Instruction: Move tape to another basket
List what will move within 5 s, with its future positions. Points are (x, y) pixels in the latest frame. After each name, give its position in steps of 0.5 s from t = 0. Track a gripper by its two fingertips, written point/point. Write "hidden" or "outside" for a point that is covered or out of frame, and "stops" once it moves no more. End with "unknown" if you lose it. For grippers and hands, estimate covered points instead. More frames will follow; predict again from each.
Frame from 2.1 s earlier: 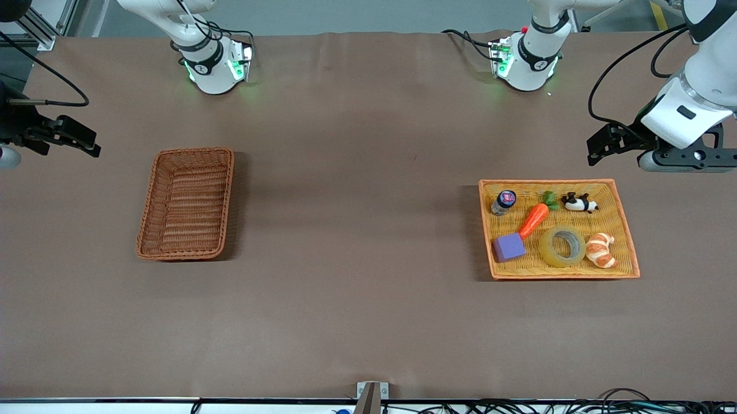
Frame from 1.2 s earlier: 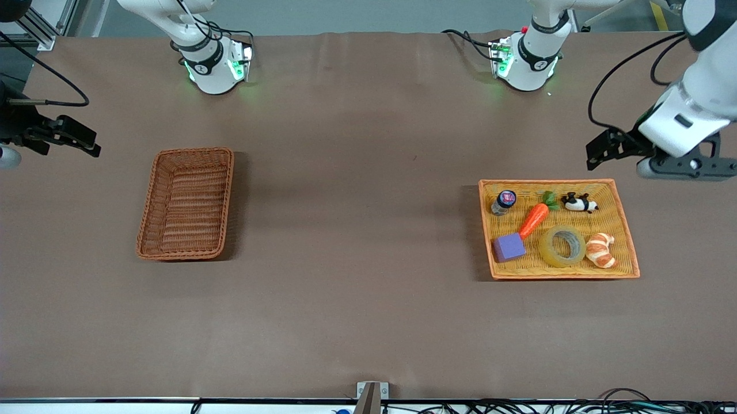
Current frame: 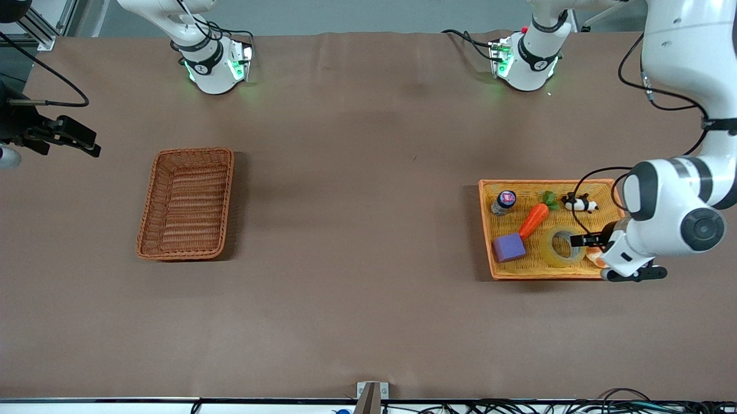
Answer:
yellow tape roll: (562, 246) (562, 246) (562, 246) (561, 240) (485, 222) (397, 201) (345, 195) (320, 198) stops
robot's left gripper: (574, 242)/(605, 239) (562, 242)/(589, 239) (564, 240)/(577, 237) (577, 238)/(585, 236) (495, 219)/(503, 219) (407, 205)/(414, 205) (353, 194)/(360, 194) (330, 194)/(338, 195) (314, 195)/(336, 197) (359, 212)/(396, 211) (459, 216)/(501, 215)
robot's right gripper: (50, 151)/(97, 153) (50, 151)/(97, 153) (50, 151)/(97, 153) (50, 151)/(97, 153) (50, 151)/(97, 153) (49, 151)/(96, 153) (49, 150)/(96, 153) (50, 151)/(96, 153) (50, 151)/(97, 153) (84, 164)/(130, 163) (220, 187)/(257, 186)

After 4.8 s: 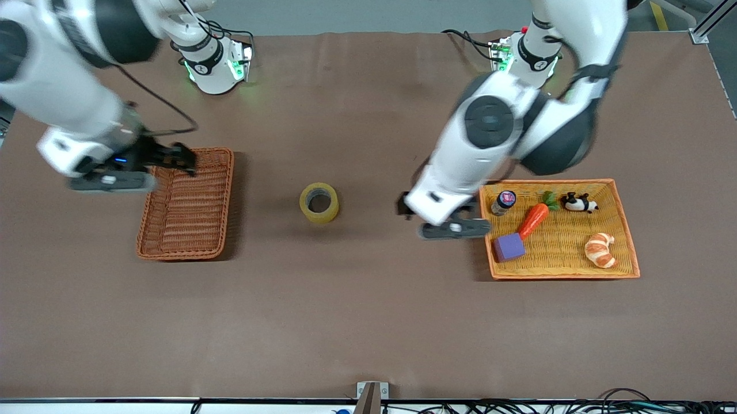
yellow tape roll: (319, 202) (319, 202) (319, 202) (319, 202) (305, 204) (272, 208) (238, 212) (205, 210) (170, 201) (185, 197) (193, 199)
robot's left gripper: (412, 216)/(452, 214) (511, 205)/(556, 204) (591, 175)/(637, 173) (608, 148)/(654, 147) (594, 152)/(642, 153) (585, 162)/(630, 164) (591, 163)/(636, 164) (594, 166)/(639, 167) stops
robot's right gripper: (153, 175)/(196, 174) (260, 191)/(294, 192) (283, 202)/(314, 200) (287, 205)/(317, 202) (292, 207)/(318, 203) (298, 208)/(305, 208) (252, 215)/(260, 216) (159, 213)/(167, 213) (149, 206)/(156, 205) (164, 201)/(172, 200) (171, 203)/(184, 201)

